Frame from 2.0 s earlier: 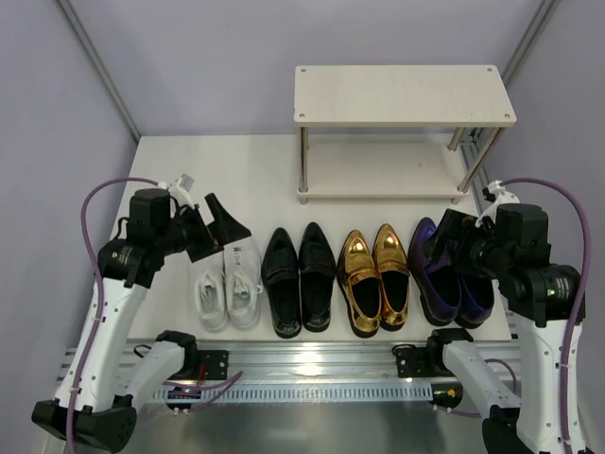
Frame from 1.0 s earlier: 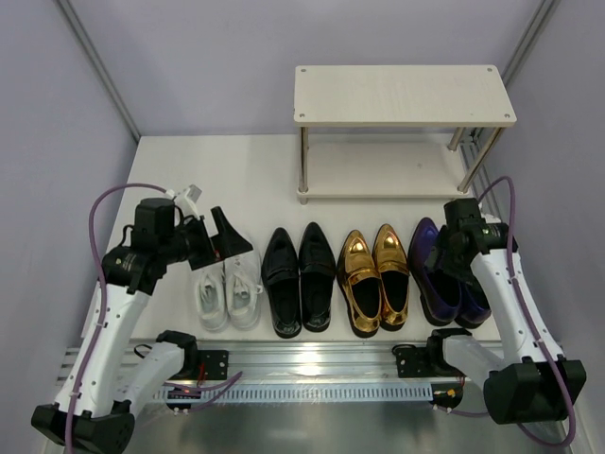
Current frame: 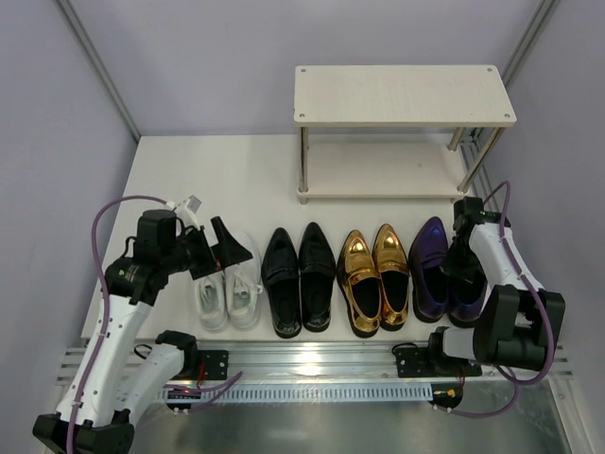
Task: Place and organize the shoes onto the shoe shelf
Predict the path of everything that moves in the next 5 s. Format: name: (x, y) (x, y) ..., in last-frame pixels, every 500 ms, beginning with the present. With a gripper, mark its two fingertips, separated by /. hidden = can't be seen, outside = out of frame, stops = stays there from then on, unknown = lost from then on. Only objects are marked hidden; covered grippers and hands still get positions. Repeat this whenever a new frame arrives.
purple loafer: (429, 270) (429, 262) (422, 250) (403, 234) (404, 192) (400, 178) (403, 173) stops
purple loafer: (466, 277) (464, 271) (460, 256) (439, 239) (437, 197) (430, 182) (433, 176) stops
robot's right gripper: (449, 286)/(450, 287) (451, 278)/(452, 278) (440, 264)/(441, 265) (428, 242)/(429, 242) (427, 199)/(428, 200) (419, 184)/(420, 184) (425, 177)/(426, 177) (424, 175)/(425, 175) (418, 182)/(428, 184) (417, 192)/(435, 196) (424, 195)/(425, 195)

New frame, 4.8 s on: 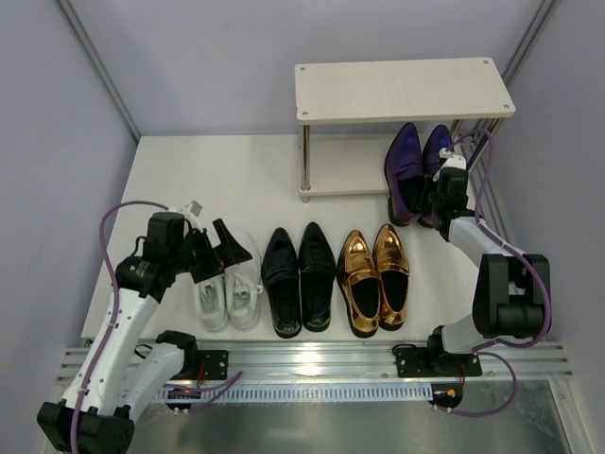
purple loafer: (404, 175) (406, 178) (400, 158) stops
purple loafer: (435, 176) (438, 180) (431, 160) (432, 158) (427, 156) stops
robot's left gripper: (225, 269)/(250, 256) (225, 270)/(250, 256) (225, 270)/(250, 256) (224, 270)/(249, 256) (224, 270)/(249, 256) (224, 272)/(248, 258) (224, 273)/(248, 258) (225, 270)/(249, 256) (229, 262)/(252, 248) (295, 258)/(325, 257) (370, 301)/(406, 309)
robot's right gripper: (423, 196)/(424, 196) (427, 193)/(428, 193) (424, 162)/(425, 162) (423, 166)/(424, 166) (419, 165)/(420, 165) (416, 157)/(421, 157) (415, 154)/(440, 154) (455, 122)/(491, 131) (445, 175)/(477, 186) (424, 215)/(458, 226) (434, 234)/(468, 249)

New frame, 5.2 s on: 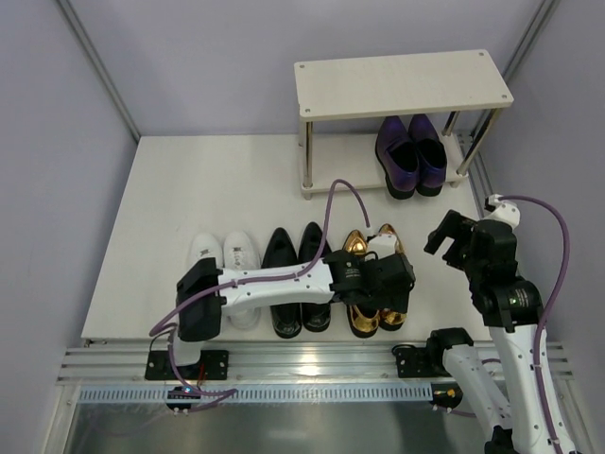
gold loafer: (359, 283) (359, 283) (359, 283) (359, 283) (359, 283) (359, 283) (359, 283) (358, 281) (358, 273) (357, 259) (345, 208)
gold loafer: (391, 277) (391, 277) (391, 277) (391, 277) (391, 277) (391, 277) (391, 277) (391, 276) (390, 271) (388, 255) (378, 203)
robot's left gripper: (365, 297)/(401, 303) (296, 261)/(331, 257) (267, 275)/(301, 269) (248, 280)/(280, 272) (234, 283)/(265, 273) (229, 283)/(259, 273) (226, 284)/(257, 273) (225, 284)/(255, 273) stops
robot's right gripper: (432, 236)/(466, 250) (391, 272)/(420, 279) (373, 290)/(405, 292) (353, 281)/(383, 281) (353, 279)/(380, 281) (358, 286)/(389, 286) (367, 291)/(398, 291) (364, 285)/(387, 283) (376, 276)/(377, 276) (374, 263)/(376, 263) (359, 211)/(360, 211)

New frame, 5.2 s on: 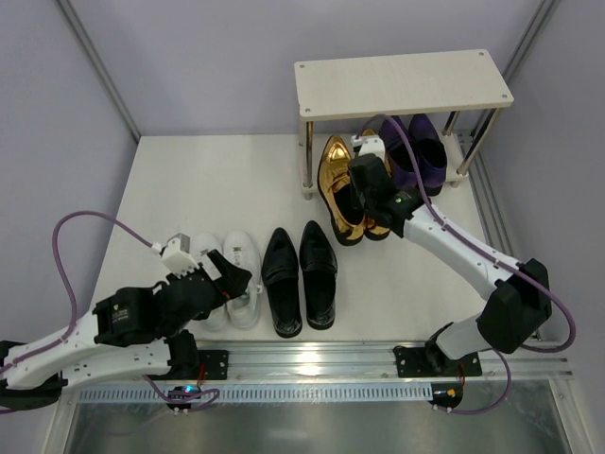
gold loafer: (340, 190) (335, 175) (329, 166) (325, 156) (324, 149) stops
gold loafer: (374, 185) (366, 169) (360, 162) (356, 154) (356, 148) (353, 144) stops
robot's left gripper: (222, 286)/(250, 273) (214, 289)/(242, 276) (207, 291)/(235, 277) (206, 290)/(235, 277) (206, 291)/(235, 277) (202, 293)/(230, 278) (201, 294)/(229, 279) (201, 294)/(229, 278) (199, 290)/(226, 274) (201, 285)/(229, 272) (204, 290)/(230, 277)
robot's right gripper: (360, 191)/(362, 191) (351, 176)/(352, 176) (341, 160)/(342, 159) (344, 157)/(345, 157) (342, 150)/(343, 150) (336, 144)/(337, 144) (335, 138)/(345, 138) (336, 138)/(358, 139) (341, 136)/(375, 139) (288, 281)/(320, 270) (289, 302)/(322, 296)

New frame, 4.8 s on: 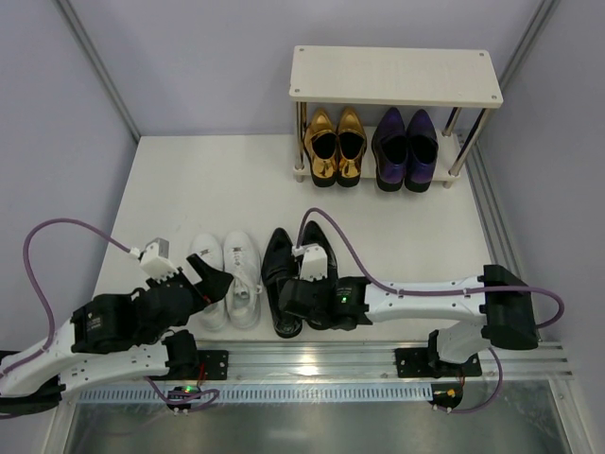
black loafer: (282, 282) (282, 282) (286, 283) (306, 255) (375, 135) (420, 71) (426, 60) (428, 57) (423, 61) (417, 70) (415, 74)
black loafer: (319, 275) (319, 275) (321, 276) (344, 247) (425, 134) (459, 75) (464, 65) (467, 60) (462, 61) (459, 68) (460, 72)
robot's right gripper: (288, 306)/(321, 298) (283, 301)/(308, 295) (300, 294)/(301, 293) (334, 274)/(335, 274) (420, 152)/(422, 152) (457, 64)/(459, 64) (451, 89)/(453, 89) (450, 75)/(451, 75) (446, 77)/(447, 77) (449, 44)/(470, 45) (460, 27)/(501, 33)

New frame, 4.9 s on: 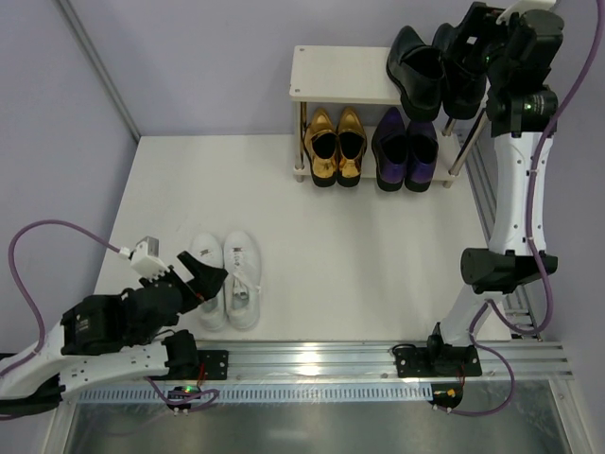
white sneaker: (208, 282) (208, 282) (208, 282) (208, 282) (209, 266) (208, 199) (271, 126) (312, 65) (291, 45) (290, 57) (269, 165)
white sneaker: (243, 280) (243, 280) (243, 280) (243, 280) (244, 263) (249, 193) (315, 128) (359, 68) (337, 44) (334, 57) (308, 165)
robot's left gripper: (200, 285)/(226, 271) (214, 304)/(248, 292) (208, 309)/(240, 297) (210, 300)/(244, 292) (232, 299)/(233, 299) (233, 239)/(235, 238) (292, 148)/(295, 148) (335, 94)/(337, 95) (307, 76)/(310, 76) (315, 80)/(318, 80) (280, 209)/(282, 210)
robot's right gripper: (454, 31)/(491, 36) (467, 113)/(514, 112) (368, 214)/(403, 205) (359, 225)/(395, 216) (365, 230)/(402, 221) (393, 224)/(432, 218) (415, 217)/(456, 214) (416, 217)/(458, 214) (420, 214)/(462, 212) (408, 210)/(451, 208) (405, 212)/(447, 210)

